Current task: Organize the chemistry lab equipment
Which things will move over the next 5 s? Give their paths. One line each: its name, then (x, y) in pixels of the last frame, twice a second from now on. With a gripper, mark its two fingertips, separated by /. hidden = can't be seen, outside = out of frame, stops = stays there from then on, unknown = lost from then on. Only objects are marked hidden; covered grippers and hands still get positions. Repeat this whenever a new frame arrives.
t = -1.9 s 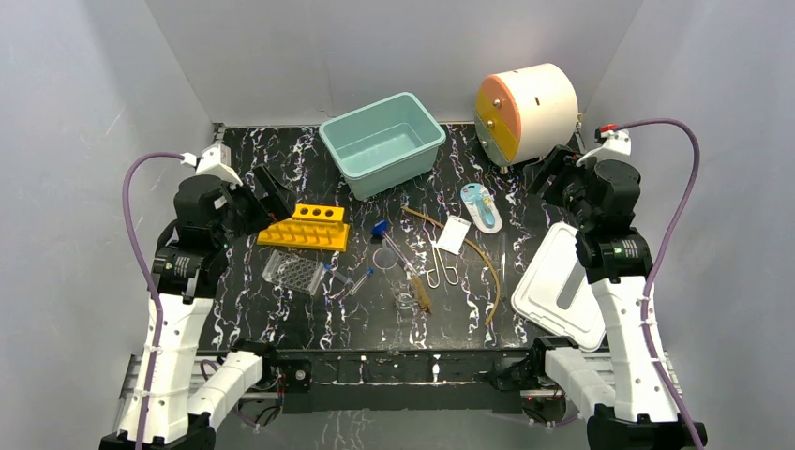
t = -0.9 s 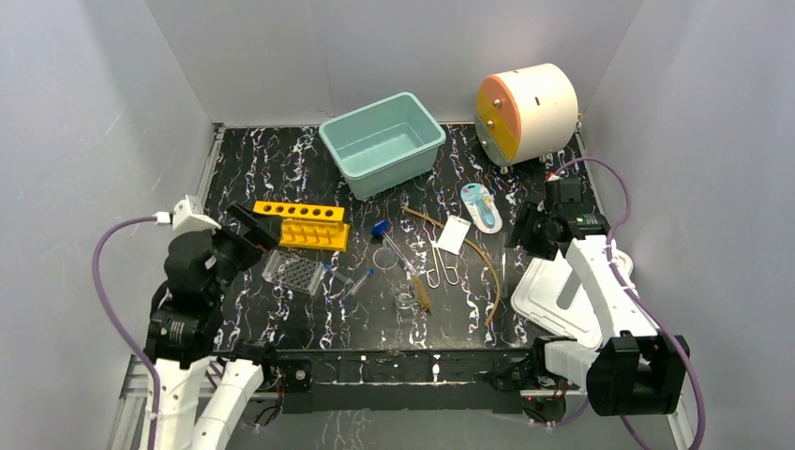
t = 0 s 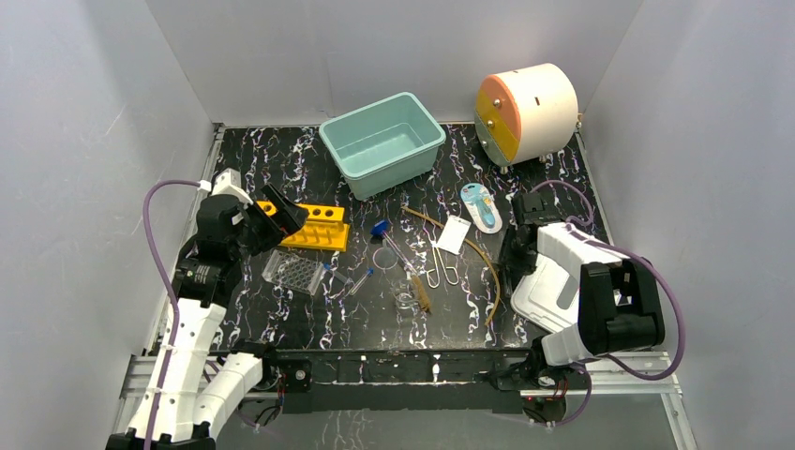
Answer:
glass test tube: (503, 259) (503, 261) (490, 240) (463, 228) (438, 223) (426, 220) (421, 219) (410, 219) (367, 208) (334, 199) hidden
robot's left gripper: (276, 229)/(306, 210) (277, 225)/(306, 206) (304, 220)/(330, 206) (367, 225)/(390, 213) (410, 207)/(429, 195) (419, 210)/(427, 203) (419, 208)/(422, 206) (400, 199)/(405, 197) (345, 161)/(352, 161) (318, 162)/(326, 162) (313, 167)/(320, 167)
robot's right gripper: (502, 269)/(514, 273) (504, 263)/(510, 265) (497, 244)/(502, 246) (457, 235)/(462, 236) (430, 237)/(434, 237) (422, 236)/(424, 236) (418, 236)/(421, 236) (413, 231)/(426, 229) (420, 215)/(436, 212) (421, 217)/(439, 216) (426, 223)/(444, 222)

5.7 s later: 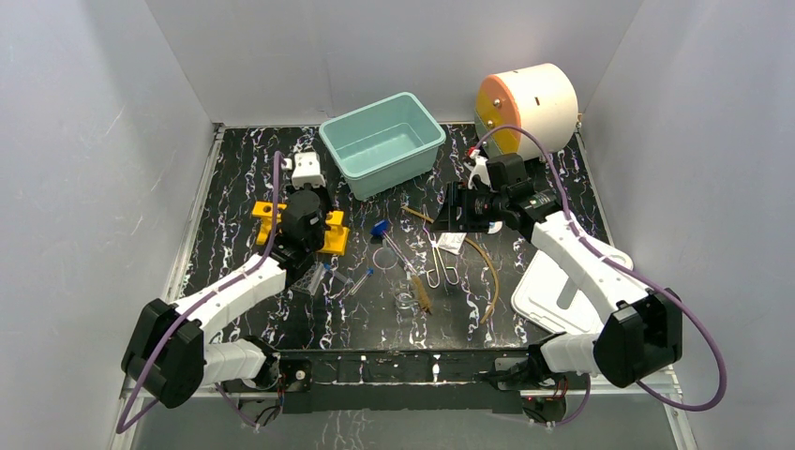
robot's left gripper: (315, 178)/(322, 178) (315, 192)/(321, 191) (311, 195)/(318, 194) (314, 188)/(320, 187) (294, 185)/(325, 179) (285, 178)/(323, 164) (281, 231)/(303, 220) (309, 262)/(316, 258) (302, 250)/(306, 246) stops
robot's right gripper: (431, 228)/(451, 228) (435, 228)/(455, 229) (438, 235)/(459, 236) (440, 238)/(460, 239) (439, 236)/(460, 237) (434, 227)/(453, 227) (428, 214)/(446, 215) stops

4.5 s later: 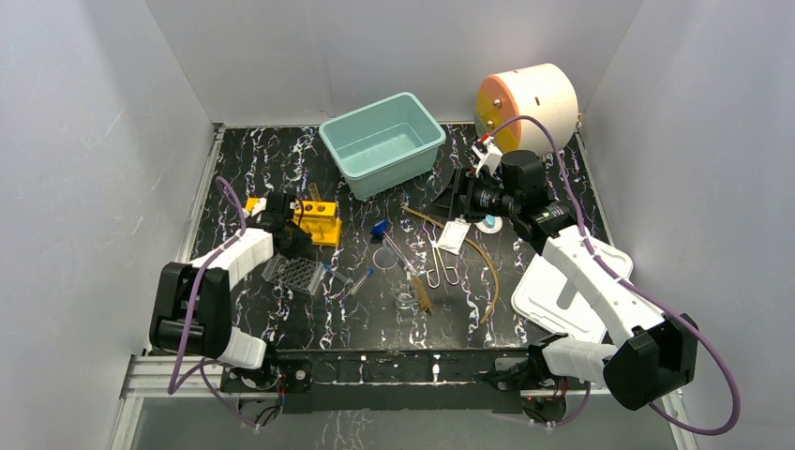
yellow test tube rack: (293, 221) (294, 218) (295, 206) (295, 200) stops
glass test tube: (316, 200) (316, 196) (318, 180) (317, 172) stops
robot's left gripper: (303, 248)/(306, 245) (302, 245)/(305, 242) (299, 231)/(302, 228) (288, 219)/(291, 216) (278, 211)/(287, 203) (278, 238)/(296, 223) (260, 249)/(280, 232) (251, 266)/(276, 243) (251, 266)/(276, 243) (258, 263)/(282, 240) (290, 255)/(311, 233)
robot's right gripper: (424, 209)/(441, 210) (426, 210)/(444, 211) (428, 210)/(446, 210) (429, 210)/(448, 210) (432, 217)/(452, 217) (397, 238)/(419, 233) (359, 264)/(377, 261) (356, 278)/(374, 276) (357, 279)/(367, 278) stops

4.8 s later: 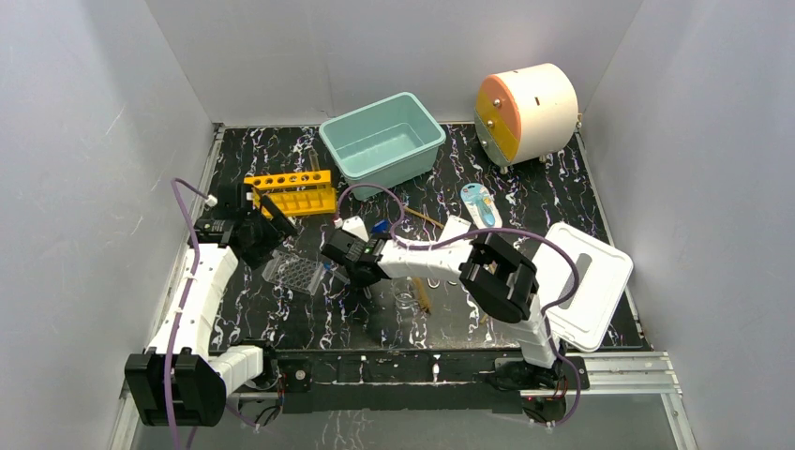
blue-capped tube: (364, 282) hidden (343, 259) (339, 259) (338, 262) stops
robot's left gripper: (272, 256)/(295, 234) (312, 249)/(328, 228) (332, 250)/(339, 239) (336, 251)/(338, 248) (335, 252)/(337, 250) (334, 253)/(336, 250) (333, 254)/(337, 248) (331, 256)/(336, 250) stops
robot's right gripper: (362, 281)/(365, 279) (353, 269)/(357, 267) (341, 262)/(344, 259) (334, 260)/(337, 257) (329, 263)/(339, 256) (330, 269)/(340, 262) (335, 268)/(338, 266) stops

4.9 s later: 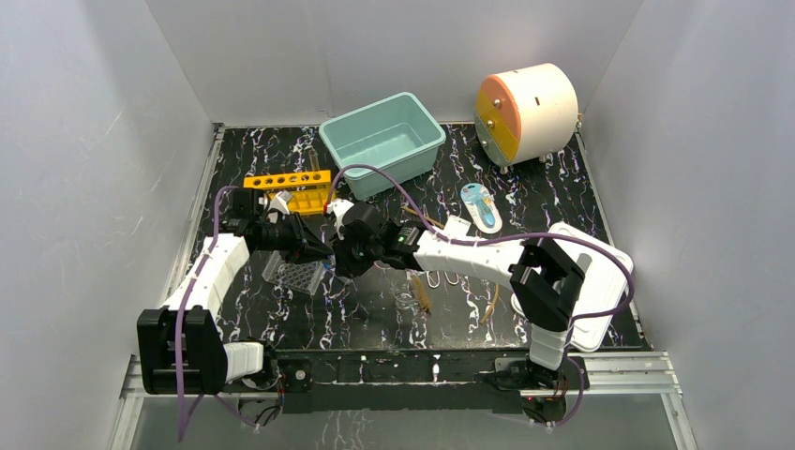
blue-capped tube: (339, 267) (339, 270) (293, 244) hidden hidden hidden hidden hidden hidden hidden hidden
robot's left gripper: (330, 255)/(332, 252) (327, 253)/(329, 251) (285, 236)/(288, 234) (258, 225)/(262, 223) (267, 225)/(271, 224) (269, 237)/(273, 235) (269, 235)/(273, 233) (268, 238)/(272, 236) (265, 233)/(269, 231) stops
robot's right gripper: (337, 272)/(340, 270) (330, 278)/(347, 265) (344, 257)/(363, 245) (353, 249)/(372, 239) (364, 234)/(383, 226) (367, 235)/(386, 227) (370, 233)/(388, 226) (373, 230)/(392, 224) stops

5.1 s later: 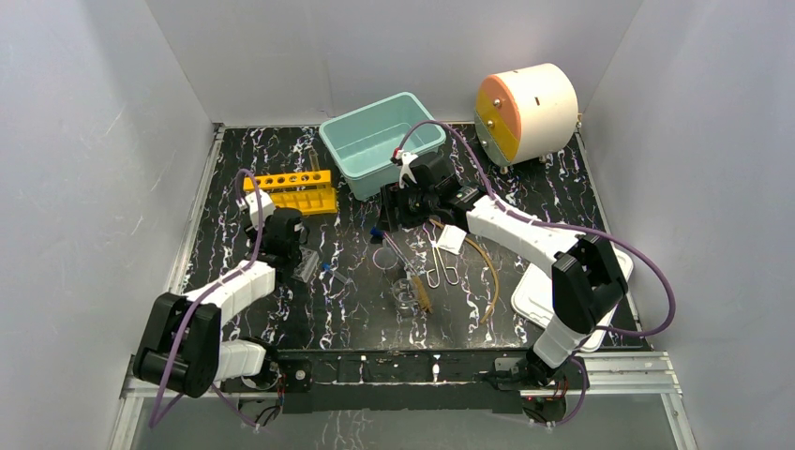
blue-capped tube: (338, 275) (338, 275) (338, 275) hidden hidden hidden hidden (374, 193) (364, 207) (361, 222) (360, 229)
robot's left gripper: (261, 237)/(275, 229) (248, 219)/(276, 202) (234, 195)/(264, 172) (215, 194)/(247, 168) (218, 199)/(251, 173) (219, 202)/(252, 175) (236, 198)/(267, 172) (312, 193)/(342, 170) (342, 199)/(358, 188) (342, 217)/(351, 206) (349, 220)/(353, 213)
robot's right gripper: (377, 227)/(396, 221) (374, 223)/(394, 215) (330, 246)/(350, 231) (329, 275)/(344, 263) (334, 279)/(343, 271) (340, 274)/(343, 272) (360, 261)/(362, 259) (369, 201)/(372, 200) (360, 215)/(362, 214) (359, 230)/(360, 229) (359, 234)/(361, 233)

